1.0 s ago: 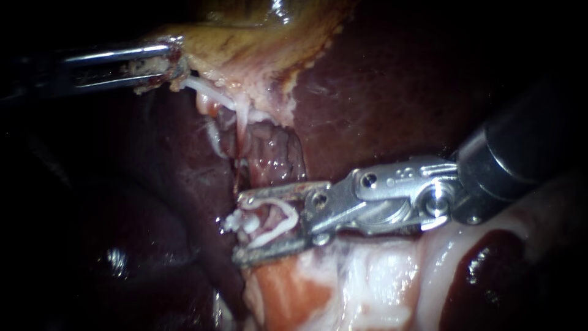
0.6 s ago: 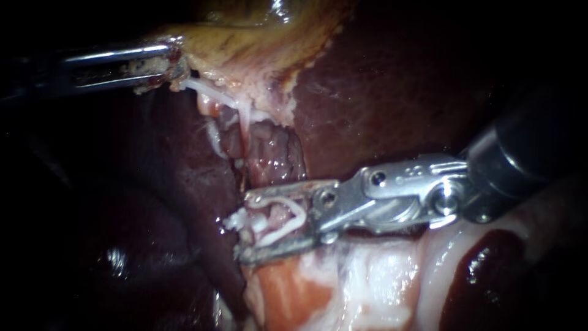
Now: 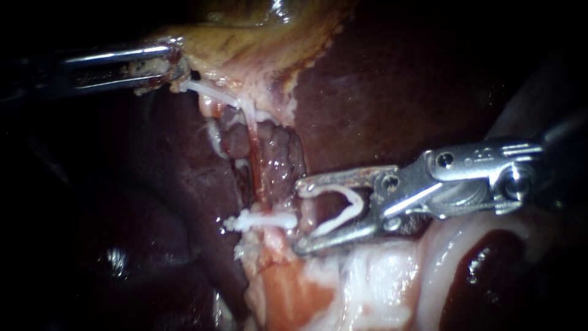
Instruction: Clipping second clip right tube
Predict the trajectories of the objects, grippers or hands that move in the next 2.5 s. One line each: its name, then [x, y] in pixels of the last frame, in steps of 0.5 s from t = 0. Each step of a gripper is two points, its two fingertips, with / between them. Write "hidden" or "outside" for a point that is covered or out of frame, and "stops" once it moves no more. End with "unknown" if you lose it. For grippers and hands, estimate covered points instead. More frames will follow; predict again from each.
white surgical clip: [336, 209] [312, 207] [280, 206] [265, 214] [258, 229] [254, 238]
thin reddish tube (cystic artery): [256, 158] [257, 159] [258, 160] [258, 162] [252, 166] [248, 170]
right gripper: [300, 186]/[296, 248] [277, 185]/[270, 246] [252, 185]/[239, 238] [235, 195]/[225, 246] [220, 211]/[214, 266] [212, 222]/[210, 278]

